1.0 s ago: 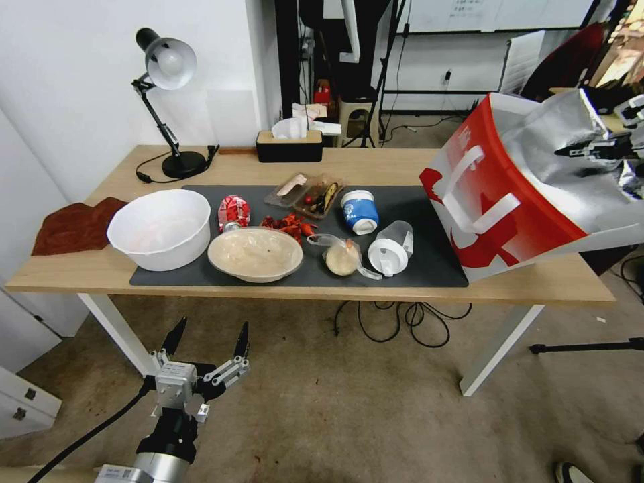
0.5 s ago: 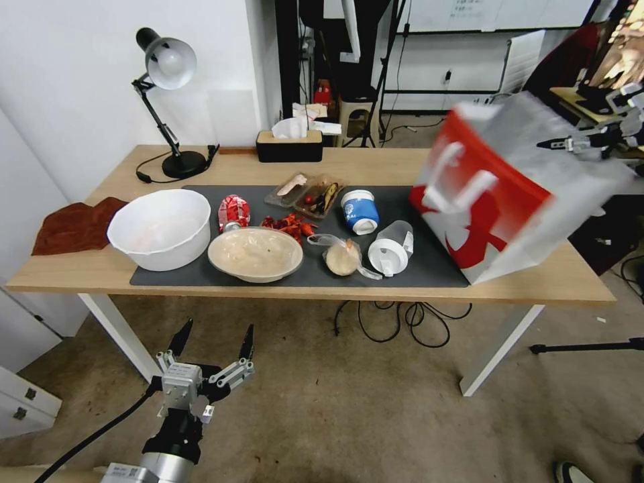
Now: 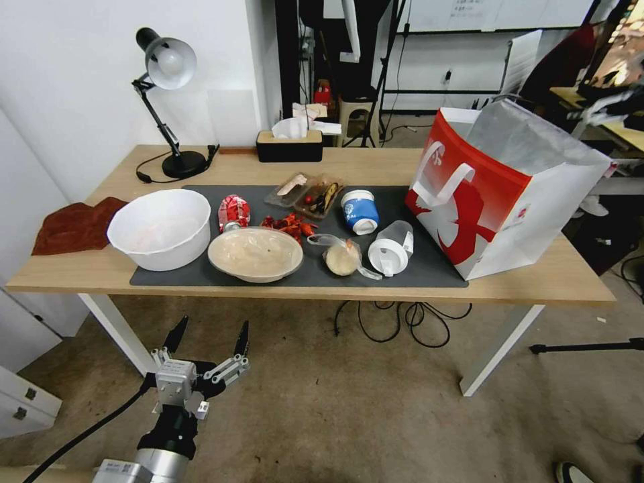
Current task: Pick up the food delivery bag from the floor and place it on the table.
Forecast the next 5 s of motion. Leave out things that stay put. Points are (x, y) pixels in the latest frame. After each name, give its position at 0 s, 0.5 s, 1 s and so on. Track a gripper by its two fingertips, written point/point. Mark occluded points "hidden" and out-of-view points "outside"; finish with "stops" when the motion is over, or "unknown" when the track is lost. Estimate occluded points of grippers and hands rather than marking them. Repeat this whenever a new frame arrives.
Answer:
robot's left gripper: (188, 317)/(246, 322) (183, 313)/(242, 318) (179, 308)/(239, 314) (180, 305)/(240, 311) (178, 300)/(238, 305) (178, 298)/(237, 303) (175, 295)/(234, 298) (177, 293)/(236, 296) (186, 295)/(244, 301) stops
robot's right gripper: (598, 92)/(559, 112) (638, 32)/(588, 67) (631, 86)/(579, 128) (635, 179)/(579, 211) (591, 235)/(538, 255) (585, 244)/(527, 258) (560, 255)/(501, 262) (557, 264)/(498, 272) (553, 286)/(502, 291) (527, 290)/(480, 295) (519, 293)/(471, 298)

